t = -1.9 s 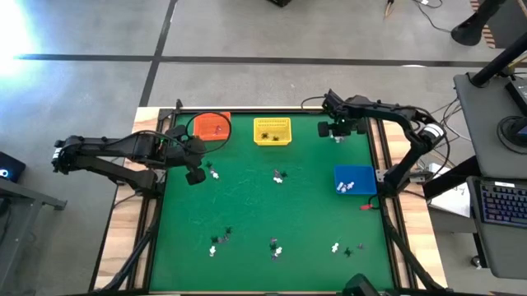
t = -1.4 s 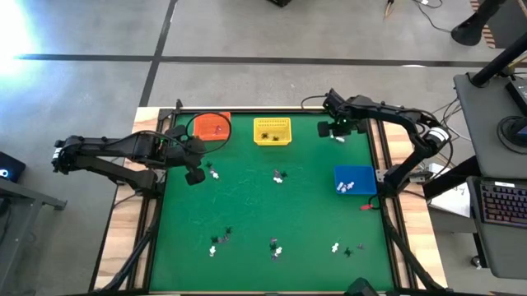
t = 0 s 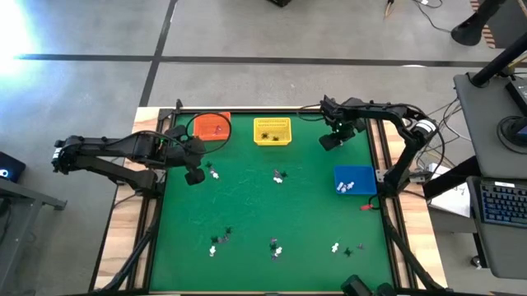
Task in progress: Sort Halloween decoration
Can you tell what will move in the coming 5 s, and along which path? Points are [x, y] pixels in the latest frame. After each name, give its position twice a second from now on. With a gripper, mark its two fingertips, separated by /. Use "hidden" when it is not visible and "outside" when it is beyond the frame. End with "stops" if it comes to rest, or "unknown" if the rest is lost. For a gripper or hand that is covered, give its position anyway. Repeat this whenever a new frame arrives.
white ghost figure: [340, 144] hidden hidden hidden [346, 166] stops
robot's right gripper: [337, 144]/[341, 141] [338, 143]/[339, 143] [340, 141]/[340, 141] [343, 152]/[343, 152] [344, 165]/[344, 164] [346, 154]/[346, 154] [346, 155]/[347, 155] [340, 154]/[341, 154] [341, 157]/[347, 154] [343, 160]/[350, 158] [340, 162]/[347, 162]

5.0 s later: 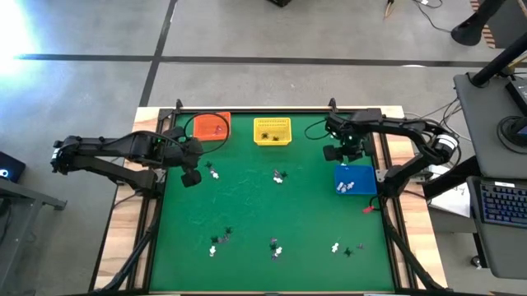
white ghost figure: [343, 164] hidden hidden hidden hidden [337, 155] [344, 166] [348, 176] [344, 179] [340, 176] [339, 174]
robot's left gripper: [198, 152]/[200, 157] [198, 152]/[200, 157] [198, 152]/[200, 157] [198, 153]/[200, 158] [198, 153]/[200, 159] [198, 153]/[200, 158] [194, 153]/[196, 158] [195, 154]/[197, 159] [200, 156]/[201, 161] [202, 155]/[204, 162] [207, 161]/[211, 167]
robot's right gripper: [340, 162]/[347, 162] [341, 165]/[348, 163] [339, 167]/[346, 166] [341, 165]/[342, 165] [340, 161]/[340, 161] [334, 152]/[334, 152] [346, 164]/[347, 164] [349, 178]/[350, 178] [340, 176]/[343, 175] [332, 176]/[339, 174] [319, 163]/[326, 159]

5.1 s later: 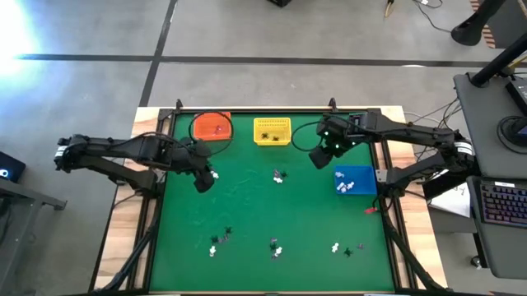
robot's left gripper: [209, 163]/[213, 169] [214, 186]/[218, 192] [220, 209]/[224, 215] [227, 223]/[229, 230] [229, 227]/[230, 234] [227, 228]/[229, 235] [227, 231]/[227, 232] [229, 231]/[229, 231] [230, 230]/[230, 230] [236, 212]/[236, 212] [242, 183]/[242, 183]
robot's right gripper: [318, 158]/[323, 154] [320, 142]/[325, 136] stops

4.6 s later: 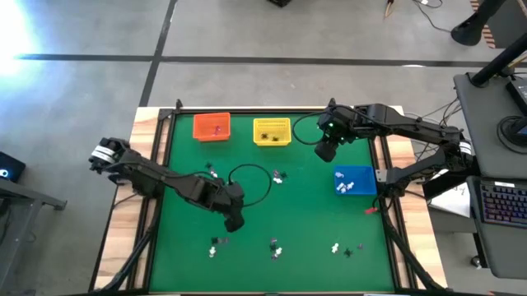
robot's left gripper: [237, 207]/[237, 207] [245, 177]/[245, 177] [254, 145]/[254, 145] [253, 127]/[253, 127] [260, 127]/[260, 127] [261, 130]/[261, 130] [261, 127]/[262, 129] [261, 125]/[263, 129] [267, 119]/[269, 122] [263, 121]/[267, 127] [264, 120]/[269, 127]
robot's right gripper: [321, 141]/[326, 134] [321, 141]/[326, 134] [321, 141]/[325, 134] [320, 141]/[325, 134] [320, 140]/[326, 135] [320, 140]/[326, 136] [320, 141]/[327, 137] [320, 141]/[327, 137] [318, 141]/[324, 137] [318, 142]/[325, 139] [303, 144]/[309, 140]

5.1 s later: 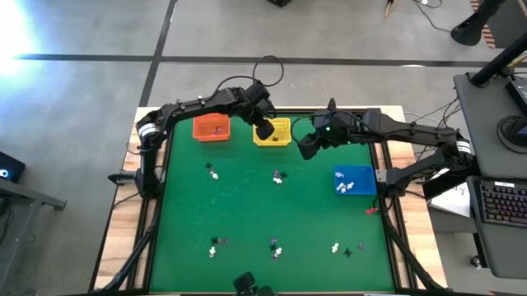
robot's left gripper: [264, 121]/[269, 128] [268, 125]/[272, 132] [272, 121]/[276, 127] [269, 118]/[273, 123] [265, 118]/[269, 124] [245, 133]/[248, 140] [240, 144]/[242, 152] [220, 155]/[222, 163] [214, 159]/[216, 167] stops
robot's right gripper: [300, 144]/[306, 140] [287, 145]/[291, 142] [278, 134]/[281, 133] [273, 131]/[277, 130] [276, 131]/[280, 130] [307, 161]/[311, 158] [318, 189]/[322, 186] [313, 197]/[317, 193] [288, 185]/[292, 181] [280, 180]/[285, 174] [279, 183]/[282, 176]

